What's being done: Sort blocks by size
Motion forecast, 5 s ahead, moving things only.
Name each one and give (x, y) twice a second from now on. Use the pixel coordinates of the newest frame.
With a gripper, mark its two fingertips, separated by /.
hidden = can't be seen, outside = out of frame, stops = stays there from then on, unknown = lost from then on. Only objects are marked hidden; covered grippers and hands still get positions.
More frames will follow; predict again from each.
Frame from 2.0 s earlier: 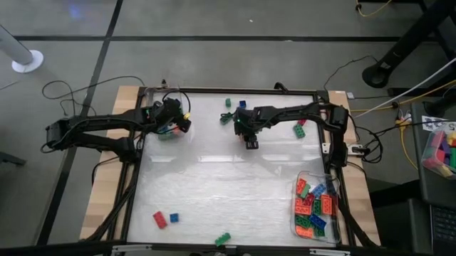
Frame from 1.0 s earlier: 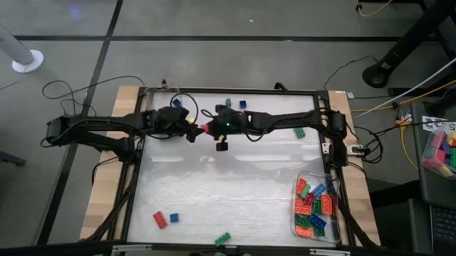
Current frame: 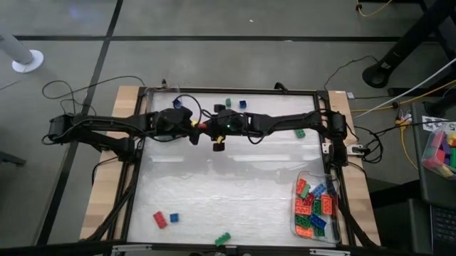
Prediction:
small orange brick: (202, 127) (187, 117) (176, 129) hidden hidden (172, 128) stops
robot's left gripper: (204, 127)/(206, 129) (185, 117)/(187, 118) (167, 116)/(172, 119) (175, 116)/(179, 122) (167, 106)/(174, 111) (160, 108)/(168, 109) (159, 115)/(167, 114) (159, 117)/(167, 117) (161, 117)/(166, 117) (164, 116)/(164, 116) (158, 118)/(164, 119)
robot's right gripper: (203, 132)/(204, 124) (209, 140)/(208, 129) (218, 153)/(216, 142) (228, 156)/(226, 145) stops

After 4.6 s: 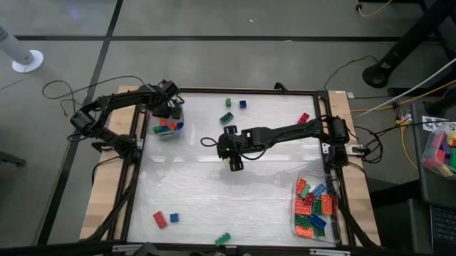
large orange brick: (165, 121) (164, 122) (163, 122) (182, 125) (201, 127) (220, 142) (239, 178) (247, 202) (247, 210) (247, 211) (254, 209)
robot's left gripper: (163, 116)/(164, 116) (158, 118)/(165, 119) (159, 121)/(165, 122) (165, 119)/(170, 120) (185, 116)/(189, 116) (229, 143)/(229, 147) (245, 179)/(244, 183) (250, 205)/(246, 210) (249, 208)/(245, 214) (248, 211)/(243, 217) (251, 202)/(245, 213)
robot's right gripper: (225, 155)/(224, 145) (225, 155)/(224, 144) (225, 155)/(224, 144) (229, 149)/(228, 138) (245, 149)/(242, 137) (267, 163)/(267, 150) (266, 196)/(264, 183) (253, 213)/(248, 200) (249, 219)/(243, 207) (246, 215)/(244, 208) (254, 214)/(252, 207)

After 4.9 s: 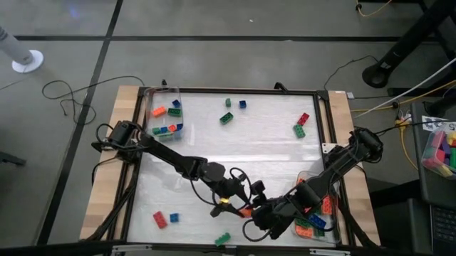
large orange brick: (247, 212) (286, 197) hidden hidden hidden hidden hidden (313, 190) stops
robot's left gripper: (251, 206)/(245, 216) (240, 179)/(237, 189) (197, 176)/(199, 185) (174, 186)/(177, 197) (180, 146)/(183, 156) (175, 98)/(179, 108) (169, 97)/(173, 106) (168, 103)/(170, 112) (168, 107)/(169, 115) (166, 111)/(167, 114) (168, 108)/(169, 111)
robot's right gripper: (249, 215)/(247, 210) (287, 200)/(286, 194) (312, 200)/(313, 194) (314, 198)/(316, 190) (312, 199)/(314, 190) (292, 188)/(295, 179) (281, 173)/(282, 165) (277, 161)/(276, 153) (274, 160)/(273, 152) (274, 161)/(273, 153) (270, 161)/(269, 153)

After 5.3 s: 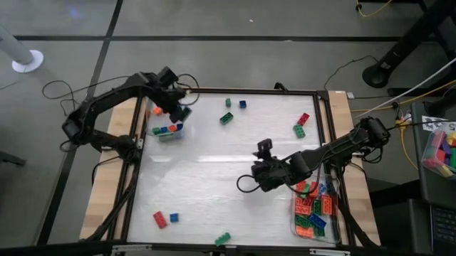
large green brick: (182, 114) (203, 147) (215, 168) (218, 174) (220, 176) (220, 178) (221, 178) (229, 177) (253, 174) (286, 176) (297, 184)
robot's left gripper: (181, 117)/(183, 119) (207, 148)/(207, 151) (211, 171)/(211, 174) (217, 179)/(217, 182) (217, 181)/(217, 183) (217, 181)/(217, 184) (219, 180)/(219, 184) (220, 176)/(219, 182) (213, 170)/(212, 177) stops
robot's right gripper: (255, 161)/(254, 153) (234, 168)/(232, 162) (227, 180)/(224, 176) (223, 181)/(219, 177) (223, 177)/(219, 172) (227, 174)/(222, 171) (225, 177)/(221, 174) (227, 177)/(224, 174) (256, 172)/(253, 167) (298, 179)/(298, 173) (316, 196)/(317, 190)

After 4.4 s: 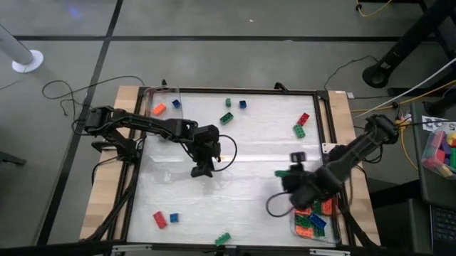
large green brick: (283, 174) (294, 182) (306, 191) (307, 192) hidden hidden (306, 191) stops
robot's left gripper: (213, 170)/(212, 177) (214, 168)/(213, 174) (214, 167)/(213, 174) (214, 167)/(213, 174) (218, 166)/(216, 173) (213, 131)/(212, 139) (185, 105)/(188, 111) (158, 98)/(164, 103) (158, 103)/(164, 109) (160, 103)/(165, 109) (161, 107)/(165, 113)
robot's right gripper: (286, 177)/(286, 171) (315, 194)/(316, 188) (315, 197)/(317, 192) (314, 197)/(316, 191) (314, 195)/(318, 187) (287, 162)/(290, 149) (264, 138)/(264, 128) (252, 153)/(250, 144) (247, 154)/(246, 146) stops

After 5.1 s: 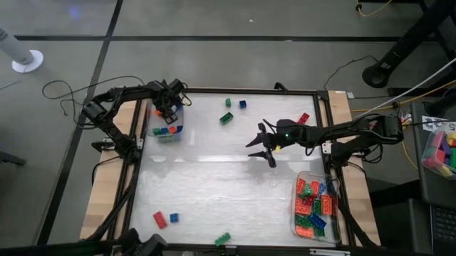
large orange brick: (160, 110) (162, 113) (164, 117) (165, 117) (169, 116) (174, 115) (178, 113) (212, 133) (241, 161) (262, 173) (271, 181)
robot's left gripper: (161, 108)/(165, 114) (164, 112)/(167, 118) (166, 115)/(169, 121) (165, 114)/(168, 120) (168, 112)/(172, 118) (169, 118)/(172, 122) (178, 109)/(181, 112) (225, 138)/(225, 142) (248, 164)/(248, 169) (265, 174)/(264, 181) (276, 182)/(274, 190)
robot's right gripper: (248, 155)/(246, 147) (248, 155)/(246, 147) (248, 155)/(246, 147) (248, 155)/(246, 147) (248, 156)/(246, 147) (249, 156)/(247, 148) (248, 156)/(246, 147) (248, 162)/(247, 153) (251, 177)/(249, 168) (261, 179)/(261, 169) (277, 176)/(280, 165)

